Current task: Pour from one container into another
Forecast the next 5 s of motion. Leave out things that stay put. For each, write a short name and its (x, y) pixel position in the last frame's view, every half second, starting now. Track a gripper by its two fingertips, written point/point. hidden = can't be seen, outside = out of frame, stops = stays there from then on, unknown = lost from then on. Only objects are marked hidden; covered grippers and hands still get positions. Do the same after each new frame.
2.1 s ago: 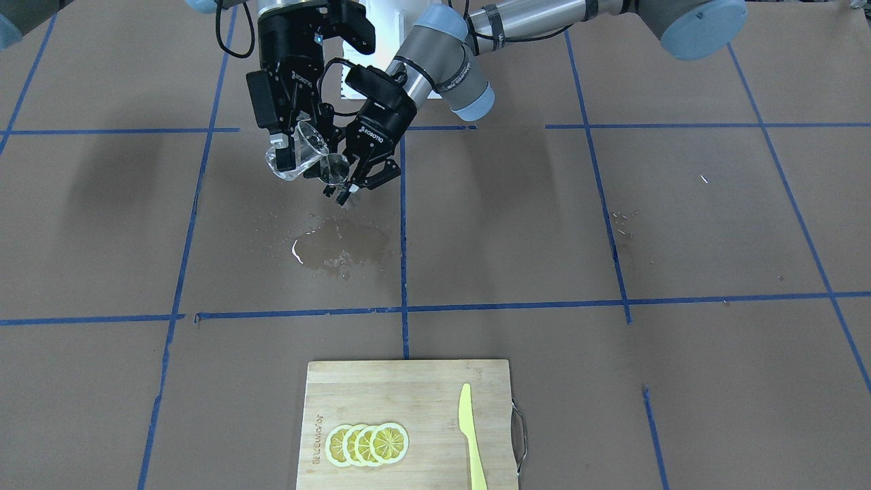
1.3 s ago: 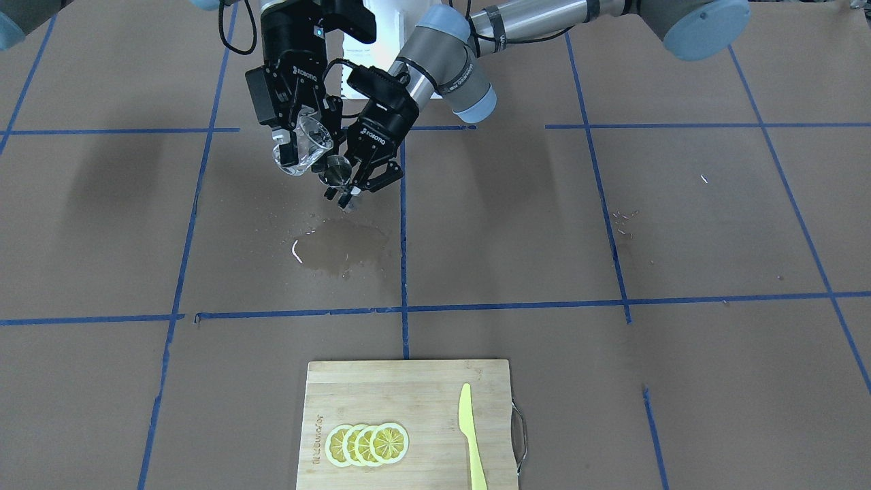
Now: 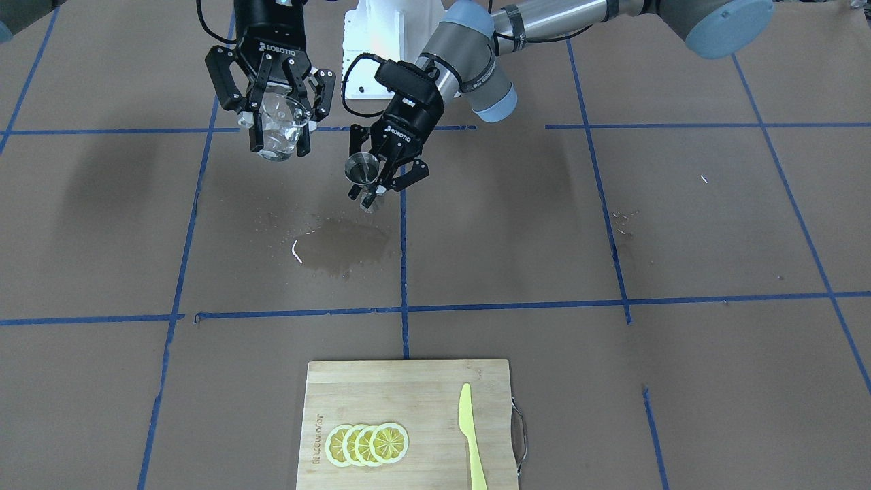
clear glass measuring cup: (279, 125) (243, 133) (208, 141) (172, 149) (142, 164) (124, 183) (115, 186) (108, 186) stops
steel jigger: (366, 178) (423, 201) (479, 224) (536, 248) (610, 241) (677, 235) (711, 232) (690, 224) (669, 215) (659, 216) (649, 217)
robot's left gripper: (363, 207)/(352, 201) (411, 235)/(399, 229) (460, 258)/(447, 253) (532, 280)/(518, 276) (607, 270)/(594, 267) (678, 261)/(665, 261) (712, 255)/(702, 256) (690, 245)/(680, 246) (673, 236)/(662, 238) (662, 234)/(651, 235) (656, 233)/(643, 235)
robot's right gripper: (302, 156)/(261, 153) (280, 159)/(237, 157) (240, 166)/(197, 166) (198, 178)/(156, 179) (162, 191)/(122, 191) (146, 210)/(109, 212) (137, 211)/(101, 212) (125, 208)/(89, 210) stops

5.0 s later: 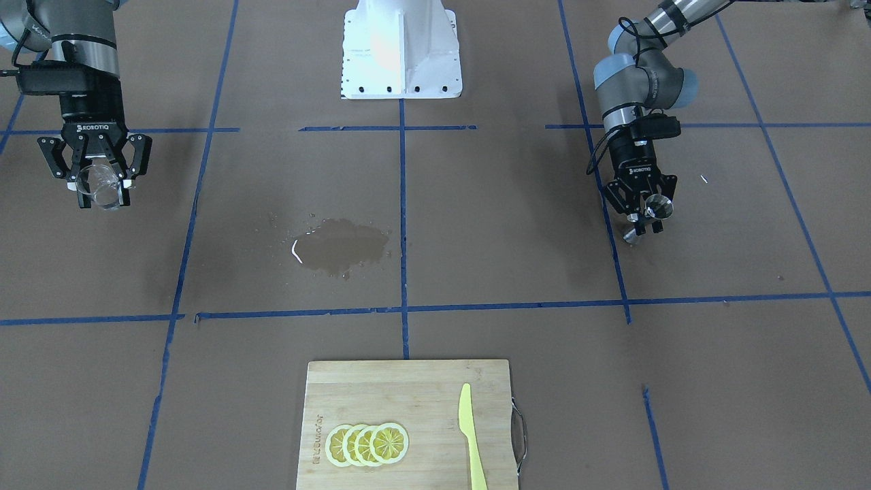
clear glass measuring cup: (102, 186) (102, 186) (104, 187) (108, 187) (112, 188) (117, 194) (126, 199) (141, 203) (152, 207) (156, 211) (159, 216)
robot's left gripper: (656, 233)/(644, 234) (655, 232)/(632, 235) (660, 226)/(618, 231) (658, 226)/(615, 230) (671, 208)/(627, 212) (654, 190)/(610, 190) (654, 164)/(611, 161) (646, 152)/(602, 146) (639, 146)/(596, 139) stops
robot's right gripper: (123, 208)/(88, 210) (122, 208)/(88, 210) (124, 208)/(89, 210) (129, 207)/(94, 209) (132, 209)/(98, 211) (136, 215)/(104, 216) (138, 219)/(107, 219) (151, 221)/(122, 222) (174, 225)/(146, 227) (185, 233)/(158, 234) (183, 234)/(154, 235)

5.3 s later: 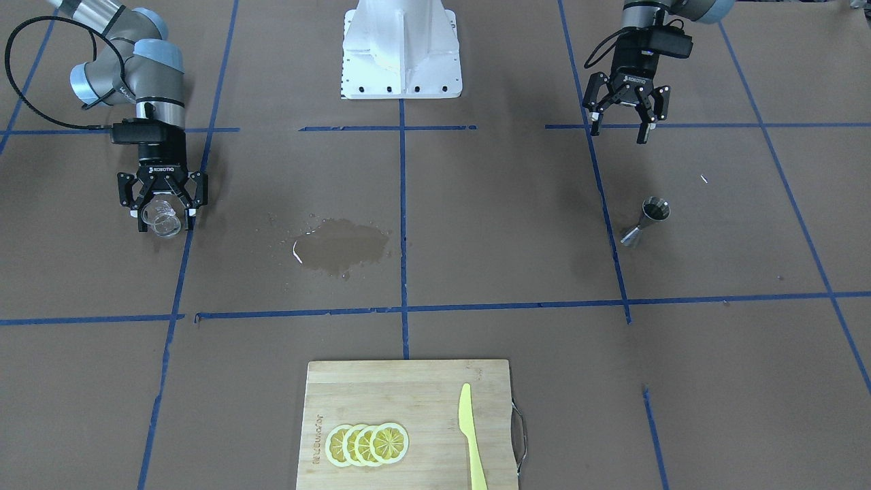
robot's left gripper: (639, 144)/(596, 137) (638, 144)/(595, 136) (637, 142)/(594, 134) (637, 142)/(594, 134) (630, 138)/(588, 129) (617, 120)/(574, 107) (616, 97)/(570, 79) (627, 102)/(578, 83) (656, 139)/(600, 117) (815, 215)/(743, 194) outside
robot's right gripper: (187, 232)/(147, 233) (193, 227)/(143, 229) (182, 225)/(131, 227) (183, 210)/(132, 214) (173, 186)/(121, 192) (173, 162)/(122, 172) (171, 137)/(120, 150) (142, 149)/(85, 159) (113, 182)/(45, 191) (56, 219)/outside outside

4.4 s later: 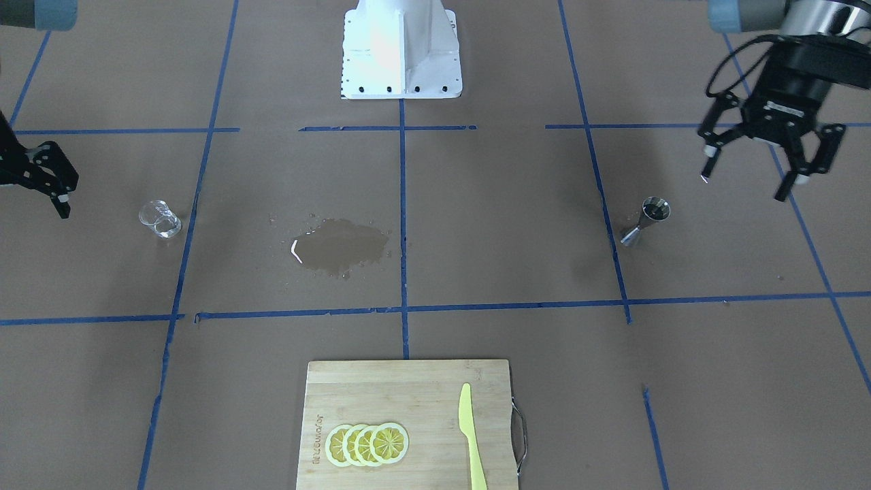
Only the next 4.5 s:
robot's left gripper: (775, 201)/(707, 179) outside outside outside outside outside outside outside stops
robot's right gripper: (66, 215)/outside (1, 227)/outside outside outside outside outside outside outside stops

